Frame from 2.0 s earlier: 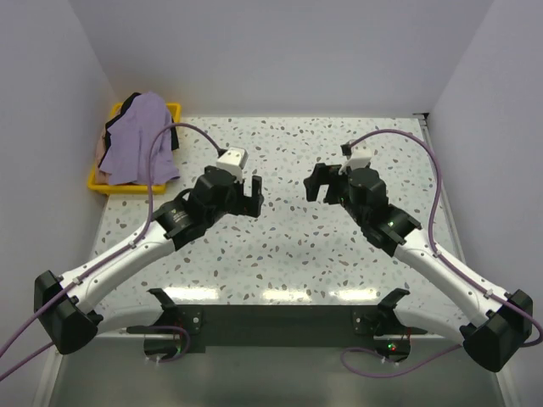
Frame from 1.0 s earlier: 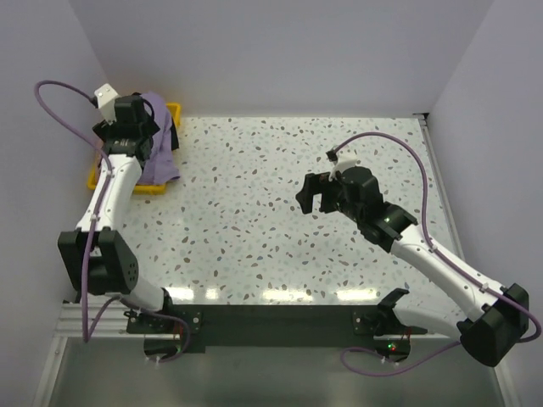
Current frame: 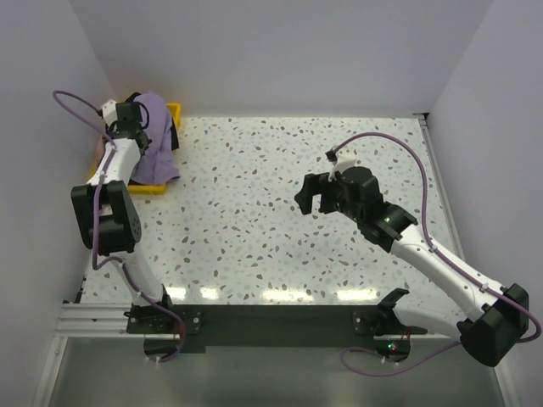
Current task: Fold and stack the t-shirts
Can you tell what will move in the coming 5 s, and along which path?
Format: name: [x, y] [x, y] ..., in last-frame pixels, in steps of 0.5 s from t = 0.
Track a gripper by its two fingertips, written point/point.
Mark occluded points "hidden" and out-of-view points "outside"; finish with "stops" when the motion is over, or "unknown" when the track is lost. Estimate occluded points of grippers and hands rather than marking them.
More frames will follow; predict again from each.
purple t-shirt: [141, 142] [148, 141] [204, 169] [258, 191] [265, 187] [271, 187] [280, 190] [289, 193] [295, 195] [296, 195] [303, 195]
robot's left gripper: [136, 148]/[136, 148] [139, 106]/[139, 106] [256, 116]/[256, 116] [328, 157]/[329, 157] [284, 146]/[302, 144] [202, 161]/[218, 153] [201, 183]/[216, 176] [201, 207]/[213, 200] stops
robot's right gripper: [296, 197]/[323, 190] [296, 196]/[323, 190] [305, 188]/[334, 183] [320, 191]/[351, 191] [298, 213]/[323, 213] [266, 225]/[286, 224] [304, 218]/[304, 218] [359, 205]/[367, 207] [338, 221]/[359, 227] [343, 236]/[355, 239] [378, 212]/[379, 213]

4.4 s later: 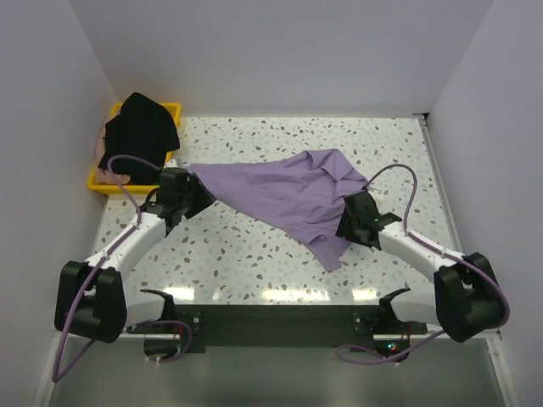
purple t-shirt: [295, 195] [302, 195] [308, 194] [314, 194] [312, 195] [310, 195] stops
robot's left gripper: [202, 206]/[214, 198] [201, 205]/[213, 197] [198, 213]/[209, 205] [197, 207]/[206, 199] [205, 193]/[205, 193] [201, 210]/[206, 207] [199, 239]/[207, 232] [202, 251]/[213, 243] [207, 244]/[207, 244] [193, 230]/[193, 230] [193, 242]/[202, 235]
robot's right gripper: [341, 233]/[357, 238] [367, 221]/[367, 222] [376, 200]/[386, 207] [359, 212]/[372, 220] [359, 220]/[372, 228] [361, 228]/[374, 236] [363, 221]/[377, 230] [362, 223]/[376, 232] [364, 221]/[378, 229] [372, 219]/[387, 228] [371, 220]/[387, 229]

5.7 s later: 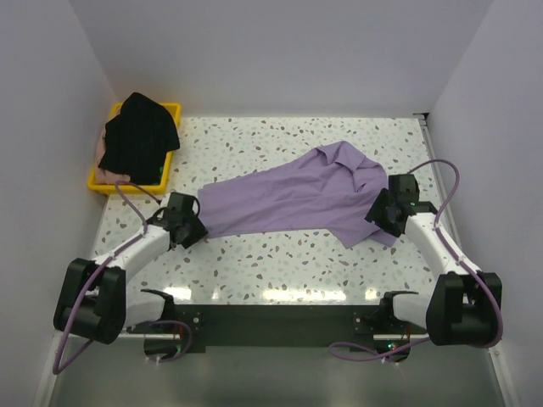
purple t-shirt: [305, 196] [305, 196] [305, 196] [305, 197] [306, 196] [305, 187] [307, 176] [315, 170] [301, 126] [300, 79] [297, 138]
robot's left gripper: [197, 239]/[205, 233] [200, 234]/[200, 234] [190, 220]/[190, 220] [189, 217]/[189, 217] [190, 217]/[190, 217] [187, 195]/[187, 195] [161, 136]/[161, 136] [156, 91]/[156, 91] [171, 32]/[171, 32] [152, 10]/[152, 10] [181, 141]/[181, 141]
robot's right gripper: [369, 220]/[384, 229] [370, 220]/[385, 229] [382, 219]/[400, 231] [379, 208]/[393, 219] [379, 215]/[379, 215] [402, 170]/[402, 170] [443, 129]/[443, 129] [463, 92]/[463, 92] [426, 37]/[426, 37] [423, 14]/[423, 14] [388, 147]/[388, 147]

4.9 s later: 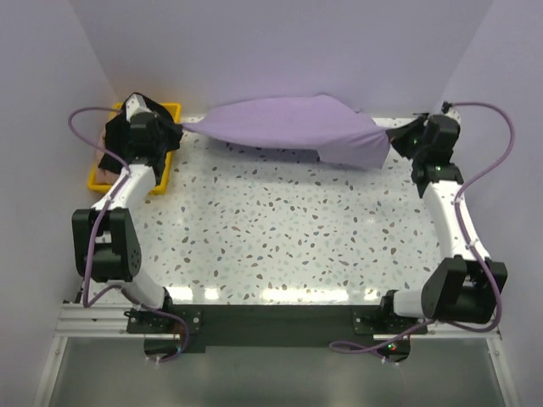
purple t-shirt: [297, 129] [293, 173] [290, 187] [290, 192] [290, 192] [290, 192] [290, 192] [290, 192] [290, 192] [292, 195] [294, 198]
robot's left gripper: [180, 127]/[180, 127] [183, 213]/[183, 213] [177, 229]/[177, 229] [183, 227]/[183, 227] [183, 221]/[183, 221] [184, 220]/[184, 220] [185, 221]/[185, 221] stops
robot's right gripper: [390, 132]/[390, 132] [381, 218]/[381, 218] [385, 234]/[388, 237] [376, 227]/[390, 241] [343, 257]/[354, 262] [341, 261]/[356, 266] [345, 263]/[345, 263] [338, 264]/[350, 268] [340, 265]/[342, 266] [334, 277]/[334, 277] [318, 279]/[325, 280]

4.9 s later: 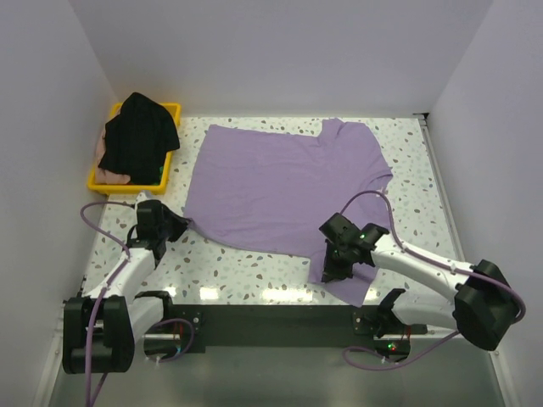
purple t-shirt: [294, 198] [294, 198] [294, 198] [294, 198] [294, 198] [293, 198] [292, 196] [292, 193] [292, 184] [292, 180] [292, 176]
robot's left gripper: [188, 221]/[188, 221] [189, 221]/[189, 221] [189, 221]/[189, 221] [189, 223]/[189, 223] [189, 223]/[189, 223] [189, 223]/[189, 223] [189, 223]/[189, 223] [187, 215]/[187, 215] [186, 204]/[186, 204] [187, 195]/[187, 195] [187, 187]/[187, 187]
robot's right gripper: [323, 280]/[323, 280] [331, 266]/[351, 274] [348, 281]/[368, 291] [346, 282]/[364, 291] [346, 281]/[354, 285] [339, 282]/[344, 284] [345, 280]/[345, 280] [356, 253]/[356, 253] [361, 225]/[361, 225] [359, 209]/[359, 209] [361, 198]/[361, 198]

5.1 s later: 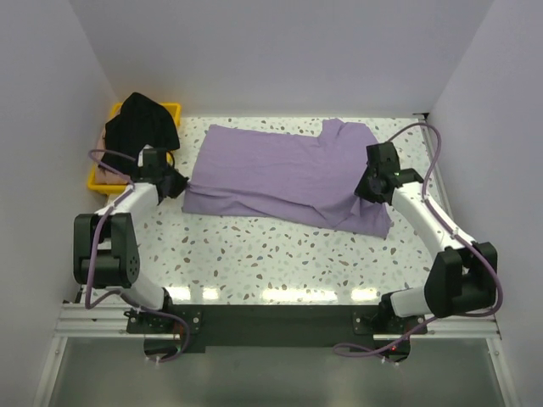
purple t-shirt: [292, 175] [292, 173] [292, 173] [292, 173] [292, 173] [292, 173] [292, 173] [292, 173] [292, 174] [290, 182] [290, 187]
robot's left gripper: [187, 184]/[187, 184] [189, 177]/[189, 177] [192, 177]/[193, 176] [181, 190]/[191, 180] [184, 208]/[195, 199] [186, 208]/[192, 202] [188, 202]/[189, 201] [188, 201]/[188, 201] [186, 203]/[186, 203] [181, 213]/[182, 213] [175, 218]/[186, 209]
robot's right gripper: [361, 195]/[361, 195] [362, 187]/[362, 187] [361, 190]/[361, 190] [354, 186]/[357, 188] [354, 173]/[360, 177] [360, 202]/[372, 210] [370, 226]/[382, 236] [379, 224]/[382, 226] [388, 216]/[389, 216] [390, 229]/[392, 230] [381, 218]/[397, 231]

